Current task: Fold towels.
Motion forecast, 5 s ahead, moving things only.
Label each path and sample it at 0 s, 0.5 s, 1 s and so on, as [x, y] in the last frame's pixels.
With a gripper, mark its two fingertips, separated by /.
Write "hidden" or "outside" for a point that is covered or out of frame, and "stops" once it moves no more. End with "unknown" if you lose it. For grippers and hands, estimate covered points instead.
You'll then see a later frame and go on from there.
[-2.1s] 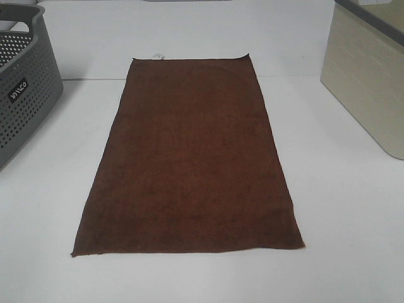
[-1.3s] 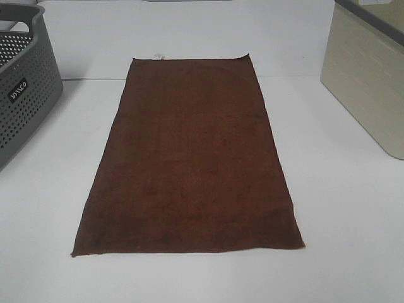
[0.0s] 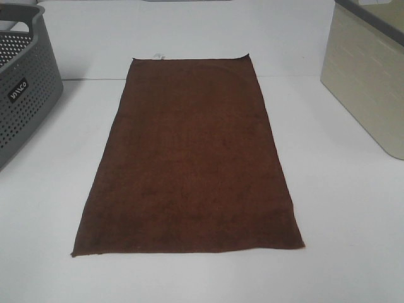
left gripper: outside outside outside outside outside outside [69, 189]/[40, 205] [90, 198]/[63, 213] [112, 207]/[86, 221] [119, 214]/[102, 223] [104, 224]/[101, 229]
right gripper: outside outside outside outside outside outside [333, 192]/[385, 205] [300, 202]/[347, 214] [268, 212]/[308, 222] [262, 220]/[284, 226] [276, 229]/[280, 232]

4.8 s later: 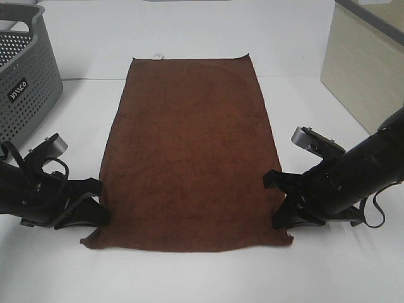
brown towel: [190, 161] [188, 175] [189, 194] [189, 192] [188, 160] [187, 139] [188, 130] [189, 123] stops
left gripper: [110, 217]/[107, 222] [95, 235]/[92, 241] [83, 272]/[80, 278] [86, 252]/[83, 258] [103, 161]/[100, 166] [119, 105]/[117, 109] [128, 87]/[125, 92] [133, 82]/[129, 86] [147, 73]/[127, 83] [146, 78]/[117, 89] [129, 89]/[93, 104]
right gripper: [273, 223]/[277, 225] [281, 237]/[284, 242] [298, 277]/[301, 281] [295, 255]/[298, 260] [272, 155]/[275, 159] [254, 98]/[257, 101] [248, 83]/[252, 86] [248, 80]/[252, 83] [239, 81]/[260, 85] [237, 79]/[268, 85] [242, 92]/[276, 102]

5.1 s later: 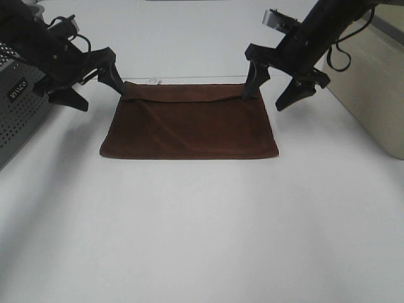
brown towel: [190, 122] [190, 122] [190, 122] [190, 124] [184, 151] [179, 165] [175, 154] [170, 143] [169, 138] [172, 141] [174, 145]
left gripper: [124, 92]/[86, 108] [125, 119]/[87, 134] [133, 132]/[103, 143] [122, 145]/[117, 147] [100, 176]/[96, 177] [86, 187]/[81, 188] [85, 158]/[81, 160] [85, 129]/[80, 132] [88, 114]/[79, 119] [97, 122]/[77, 128] [106, 130]/[74, 137]
right gripper: [244, 97]/[278, 108] [246, 127]/[281, 138] [248, 136]/[275, 143] [258, 147]/[263, 146] [268, 179]/[273, 179] [272, 192]/[277, 192] [265, 167]/[269, 167] [258, 142]/[262, 142] [252, 129]/[262, 130] [248, 134]/[272, 136] [245, 138]/[282, 142]

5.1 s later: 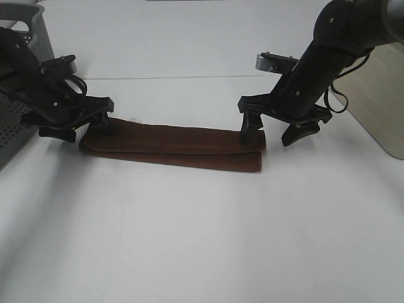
brown towel: [175, 146] [175, 146] [173, 146] [159, 140] [160, 136] [170, 139] [182, 143] [182, 143] [181, 144] [188, 143] [191, 143]
left gripper: [109, 132]/[74, 140] [113, 131]/[83, 139] [108, 133]/[97, 136] [93, 113]/[88, 115] [120, 98]/[114, 100] [170, 94]/[156, 101] [212, 91]/[186, 103] [165, 70]/[140, 81] [153, 68]/[128, 79] [151, 69]/[125, 79] [118, 63]/[95, 70]
right gripper: [244, 140]/[285, 144] [244, 140]/[285, 144] [243, 139]/[285, 142] [243, 136]/[286, 138] [245, 125]/[289, 128] [246, 123]/[291, 126] [240, 120]/[283, 126] [188, 88]/[220, 116] [174, 109]/[201, 139] [184, 123]/[216, 143] [219, 115]/[259, 128]

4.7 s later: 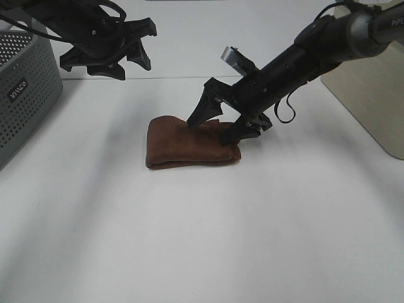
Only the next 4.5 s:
left gripper: [150, 69]/[124, 79] [102, 60]/[81, 66] [54, 51]/[37, 52] [15, 43]/[3, 42] outside outside outside outside outside outside
right gripper: [189, 124]/[222, 141] [235, 110]/[278, 121] [281, 96]/[334, 101] [338, 102]/[386, 105] outside outside outside outside outside outside

